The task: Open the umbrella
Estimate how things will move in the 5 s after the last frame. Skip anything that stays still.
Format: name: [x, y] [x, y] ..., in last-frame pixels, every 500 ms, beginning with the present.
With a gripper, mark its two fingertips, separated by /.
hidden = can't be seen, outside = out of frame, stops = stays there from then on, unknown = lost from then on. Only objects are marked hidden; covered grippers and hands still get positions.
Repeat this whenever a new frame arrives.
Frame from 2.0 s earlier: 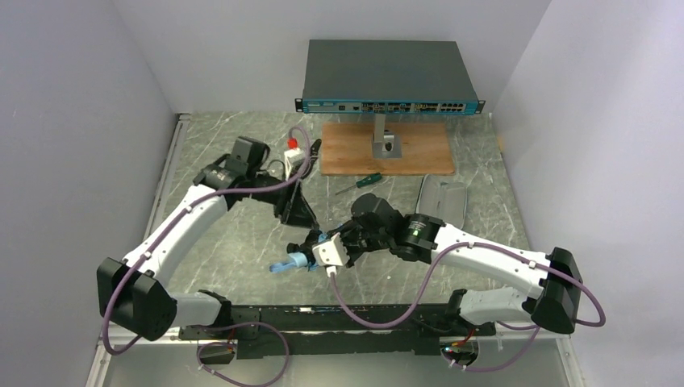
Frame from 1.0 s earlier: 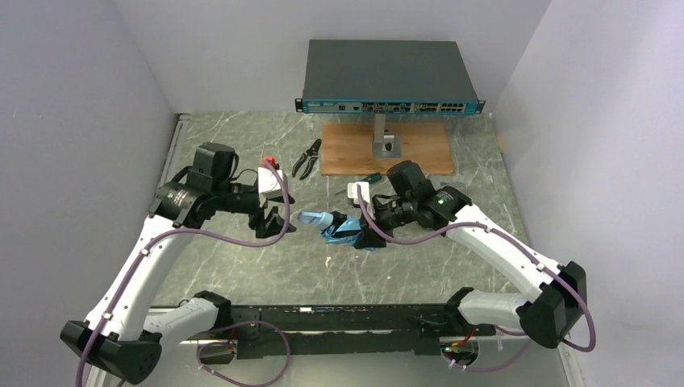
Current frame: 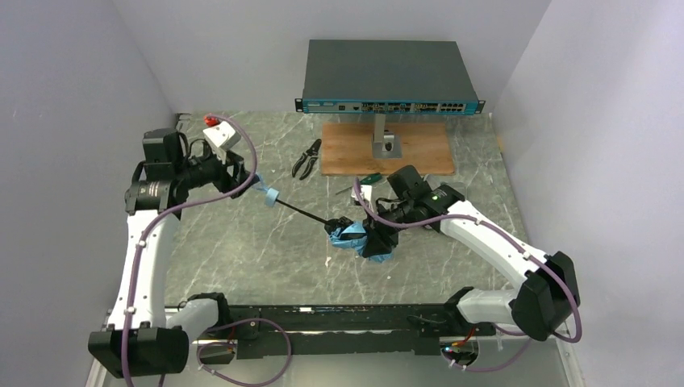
blue and black folding umbrella: [348, 232] [349, 229] [350, 226] [352, 223] [343, 202] [316, 181] [266, 160] [250, 162] [244, 157] [236, 153] [237, 154]
left gripper: [256, 186]/[260, 179] [272, 193]/[277, 185] [236, 174]/[240, 167] [224, 167]/[229, 161] [207, 160]/[221, 135] [245, 176]/[248, 168] [270, 190]/[261, 176] [273, 187]/[267, 172] [274, 181]/[284, 172] [264, 173]/[277, 165] [263, 174]/[276, 166]
right gripper: [366, 255]/[362, 229] [358, 252]/[357, 225] [368, 253]/[365, 226] [375, 249]/[372, 223] [365, 237]/[363, 210] [337, 223]/[340, 196] [294, 204]/[298, 177] [277, 210]/[283, 183] [295, 197]/[292, 173] [285, 198]/[288, 178] [276, 195]/[279, 180]

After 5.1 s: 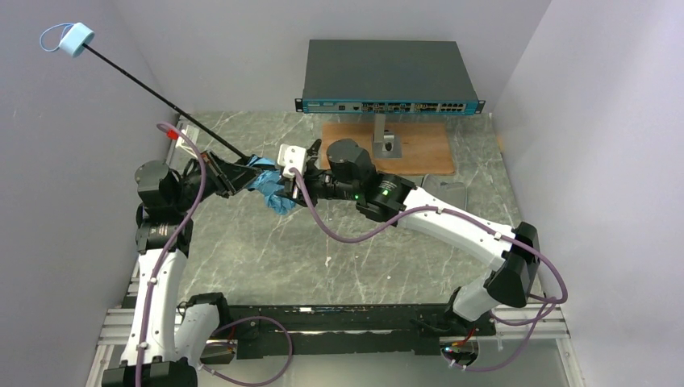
blue and black folding umbrella: [237, 154] [237, 151] [240, 151] [251, 154] [251, 165] [273, 183] [283, 192] [301, 199] [334, 203] [339, 206] [331, 206]
left gripper: [263, 174]/[276, 167] [263, 172]/[274, 165] [262, 171]/[273, 165] [265, 174]/[279, 167] [273, 191]/[285, 183] [293, 214]/[297, 198] [296, 218]/[302, 204] [287, 216]/[288, 196] [266, 198]/[254, 182] [258, 193]/[256, 188] [280, 194]/[267, 158]
right gripper: [275, 195]/[278, 180] [273, 190]/[274, 177] [269, 196]/[271, 182] [264, 224]/[267, 207] [286, 192]/[291, 166] [279, 185]/[281, 166] [276, 193]/[277, 183] [295, 190]/[299, 180] [326, 180]/[330, 171] [334, 183]/[338, 174] [326, 192]/[330, 183]

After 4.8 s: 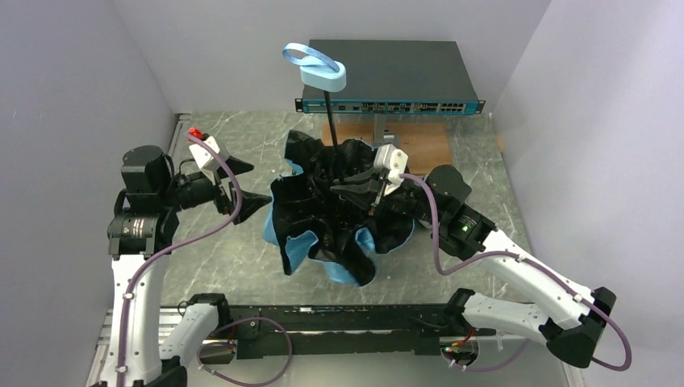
blue and black folding umbrella: [335, 203] [324, 212] [319, 216] [310, 221] [312, 219] [312, 217] [312, 218] [311, 219] [332, 213] [335, 212] [329, 211]
left gripper: [271, 199]/[254, 167] [301, 183]/[297, 138] [316, 173]/[318, 165] [315, 178]/[317, 173] [318, 179]/[319, 174] [314, 174]/[316, 168] [313, 174]/[314, 169] [311, 175]/[312, 170] [288, 166]/[274, 144] [271, 171]/[249, 147] [287, 193]/[275, 170]
right gripper: [330, 189]/[335, 181] [316, 198]/[319, 189] [308, 204]/[311, 194] [319, 237]/[322, 209] [305, 213]/[311, 197] [304, 212]/[310, 199] [302, 208]/[306, 194] [298, 203]/[303, 189] [326, 189]/[331, 179] [334, 181]/[339, 172] [318, 179]/[323, 172]

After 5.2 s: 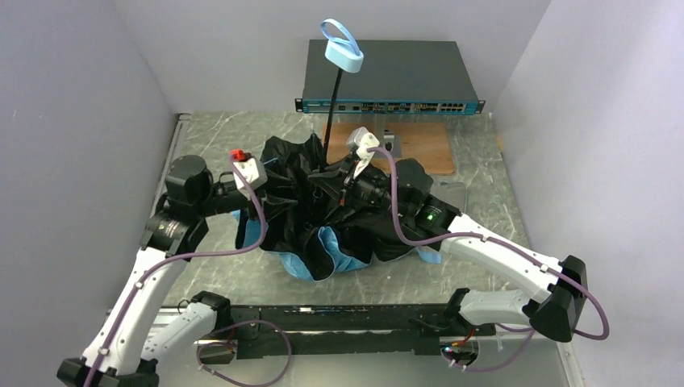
blue and black folding umbrella: [326, 210] [322, 211] [323, 212] [321, 212] [320, 212] [318, 214] [315, 214] [314, 214] [313, 214] stops
left gripper: [298, 203]/[292, 181] [315, 192]/[312, 179] [319, 195]/[316, 184] [321, 196]/[317, 185] [326, 193]/[323, 183] [326, 199]/[322, 189] [325, 198]/[322, 189] [323, 198]/[320, 190] [321, 200]/[319, 191] [320, 200]/[318, 191] [312, 198]/[310, 189]
right gripper: [309, 179]/[314, 172] [308, 180]/[314, 174] [309, 180]/[315, 174] [307, 177]/[312, 171] [305, 177]/[310, 171] [303, 184]/[308, 176] [302, 186]/[306, 177] [299, 185]/[303, 177] stops

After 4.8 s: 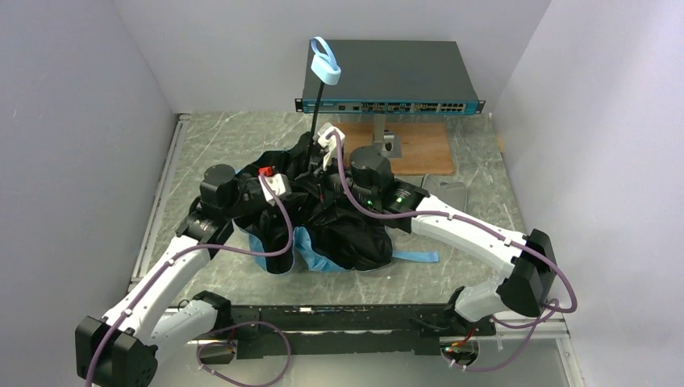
blue and black folding umbrella: [310, 208] [309, 210] [307, 207] [302, 204] [296, 211] [292, 216] [290, 215] [293, 214] [293, 218] [295, 228] [296, 212]
left gripper: [317, 200]/[316, 191] [303, 200]/[302, 192] [286, 225]/[289, 217] [269, 222]/[272, 213] [287, 205]/[290, 197] [281, 198]/[283, 189] [295, 215]/[295, 206] [329, 231]/[330, 222] [348, 245]/[350, 236] [347, 248]/[348, 240] [333, 230]/[333, 220]
right gripper: [295, 182]/[299, 174] [296, 184]/[300, 177] [302, 184]/[307, 177] [305, 189]/[309, 182] [301, 191]/[306, 183] [301, 190]/[306, 182] [302, 183]/[306, 176] [298, 179]/[303, 171] [296, 176]/[301, 169] [293, 178]/[297, 171] [300, 167]/[305, 159]

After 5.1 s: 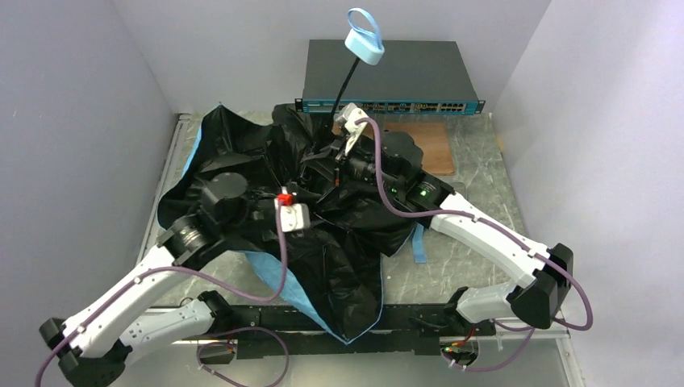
blue and black folding umbrella: [296, 206] [299, 208] [296, 209] [292, 213] [290, 223] [286, 221] [267, 215] [247, 210] [234, 204] [220, 196] [187, 178]
left gripper: [329, 223]/[328, 214] [318, 193]/[313, 184] [321, 179]/[318, 171] [320, 176]/[317, 169] [312, 182]/[308, 175] [307, 187]/[304, 179] [300, 192]/[297, 184] [293, 191]/[290, 184] [289, 185]/[286, 179] [283, 180]/[280, 172] [257, 172]/[254, 163]
right gripper: [302, 163]/[308, 155] [300, 168]/[305, 161] [302, 168]/[307, 160] [300, 167]/[304, 160] [292, 173]/[297, 165] [289, 169]/[293, 162] [287, 166]/[291, 159] [286, 162]/[290, 156] [286, 159]/[292, 152] [298, 172]/[306, 156] [322, 196]/[338, 160]

